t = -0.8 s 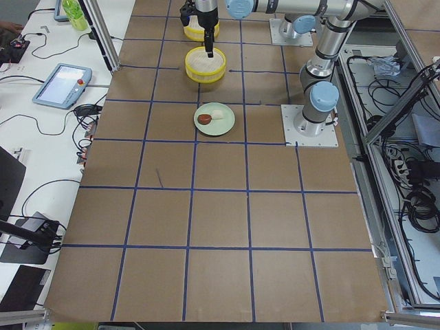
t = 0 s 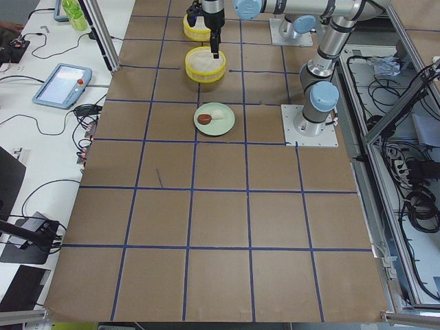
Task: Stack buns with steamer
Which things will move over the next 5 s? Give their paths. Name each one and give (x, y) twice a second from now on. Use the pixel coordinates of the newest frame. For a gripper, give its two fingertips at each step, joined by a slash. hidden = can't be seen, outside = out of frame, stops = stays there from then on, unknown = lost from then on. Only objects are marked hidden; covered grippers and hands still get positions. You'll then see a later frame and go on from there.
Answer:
white bun: (217, 114) (217, 114) (217, 114) (216, 109) (213, 92) (210, 74) (208, 61) hidden hidden hidden hidden
yellow steamer basket: (201, 26) (201, 26) (201, 26) (201, 26) (200, 24) (200, 21) (199, 20) (198, 20) (197, 22) (200, 39) (202, 50)
right gripper: (216, 58)/(214, 54) (215, 80)/(214, 75) (213, 102)/(213, 96) (212, 113)/(212, 107) (210, 94)/(211, 89) (208, 76)/(209, 71) (206, 65)/(207, 61) (203, 74)/(204, 69) (199, 84)/(201, 78) (198, 109)/(201, 102) (199, 122)/(201, 116)
left gripper: outside outside outside (202, 12)/(202, 9) (201, 11)/(201, 8) (201, 9)/(201, 7) (200, 8)/(200, 6) (200, 8)/(200, 6) (200, 10)/(200, 8) (203, 28)/(203, 26) (206, 39)/(206, 37)

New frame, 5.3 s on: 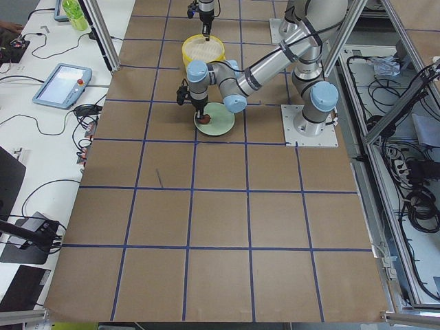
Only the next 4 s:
brown bun: (204, 119) (200, 80) (197, 44) (197, 49) (198, 54) stops
right gripper: (200, 121)/(202, 116) (198, 82)/(200, 77) (196, 46)/(198, 42) (196, 50)/(198, 45) (196, 53)/(198, 48) (200, 55)/(201, 50) (209, 56)/(208, 50) (213, 56)/(211, 51) (214, 57)/(212, 52)

